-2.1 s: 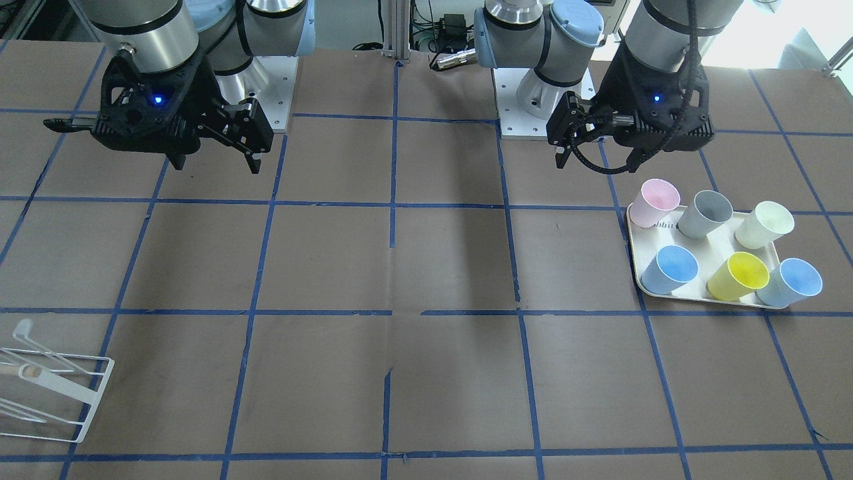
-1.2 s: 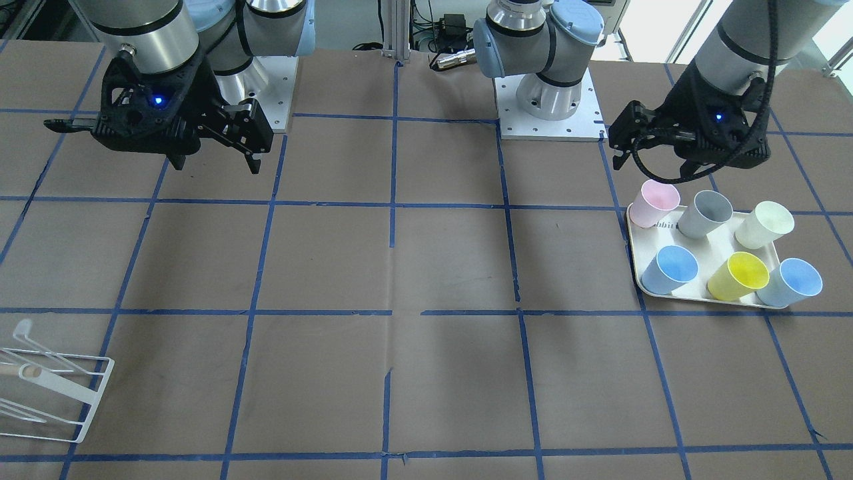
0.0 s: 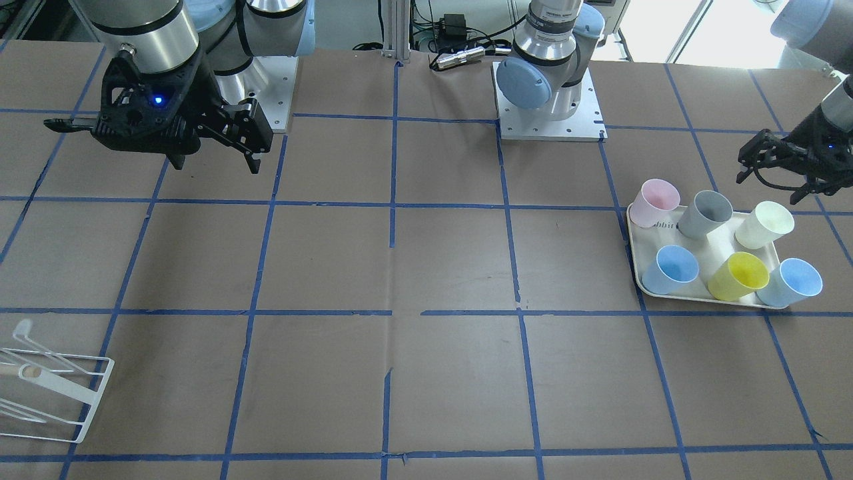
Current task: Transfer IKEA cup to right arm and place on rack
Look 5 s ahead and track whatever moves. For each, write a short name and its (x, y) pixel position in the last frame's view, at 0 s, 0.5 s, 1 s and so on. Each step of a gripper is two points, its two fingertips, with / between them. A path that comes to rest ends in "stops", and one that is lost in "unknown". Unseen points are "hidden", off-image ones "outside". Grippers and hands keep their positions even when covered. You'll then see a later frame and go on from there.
grey plastic cup: (705, 213) (705, 213) (705, 213) (705, 213) (705, 213) (719, 208) (745, 174) (688, 142) (582, 127) (475, 111) (406, 87)
robot's left gripper: (788, 207)/(740, 189) (777, 221)/(731, 203) (760, 223)/(717, 206) (745, 226)/(713, 213) (733, 226)/(713, 218) (735, 218)/(734, 218) (777, 184)/(776, 183) (754, 133)/(753, 133) (634, 141)/(633, 140) (500, 129)/(500, 128) (407, 96)/(407, 95)
robot's right gripper: (252, 166)/(184, 163) (251, 166)/(183, 163) (252, 166)/(184, 163) (251, 166)/(183, 163) (252, 165)/(184, 163) (252, 165)/(184, 163) (247, 165)/(178, 164) (204, 155)/(133, 159) (164, 143)/(98, 155) (143, 124)/(99, 151) (152, 96)/(143, 130)

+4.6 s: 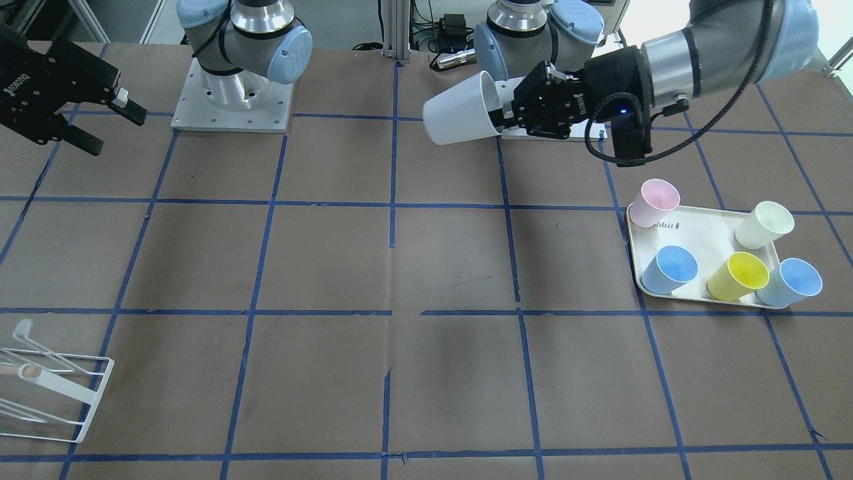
grey plastic cup: (462, 109) (398, 84) (334, 58) (297, 49) (285, 55) (276, 58) (272, 52) (267, 46) (265, 41) stops
robot's left gripper: (487, 125)/(486, 124) (399, 93)/(398, 92) (342, 72)/(342, 71) (313, 71)/(313, 70) (304, 79)/(304, 78) (298, 84)/(298, 82) (291, 75)/(291, 73) (288, 68)/(288, 67) (287, 65)/(287, 64) stops
robot's right gripper: (143, 121)/(104, 149) (154, 92)/(148, 127) (160, 61)/(178, 94) (173, 54)/(191, 88) (208, 39)/(218, 76) (229, 30)/(236, 68) (235, 29)/(241, 68) (241, 30)/(246, 63) (243, 27)/(248, 58) (245, 21)/(248, 51) (245, 17)/(248, 46)

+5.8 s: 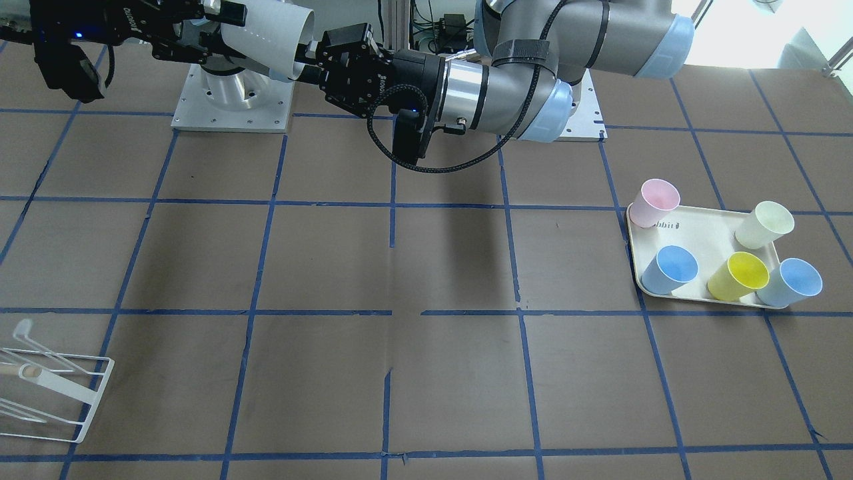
grey plastic cup: (268, 36) (233, 51) (195, 71) (102, 166) (61, 243) (23, 319) (33, 329) (43, 339) stops
robot's left gripper: (289, 70)/(285, 52) (297, 73)/(293, 52) (344, 112)/(342, 85) (454, 192)/(450, 168) (561, 237)/(532, 225) (650, 223)/(597, 221) (639, 174)/(574, 176) (596, 164)/(530, 163) (623, 162)/(555, 159) (656, 163)/(589, 162) (659, 163)/(592, 163)
robot's right gripper: (241, 15)/(244, 45) (219, 12)/(224, 44) (170, 52)/(166, 75) (97, 151)/(72, 159) (31, 241)/outside (28, 306)/outside (37, 325)/outside (64, 300)/outside (139, 213)/(63, 221) (229, 154)/(156, 162) (239, 147)/(167, 156)

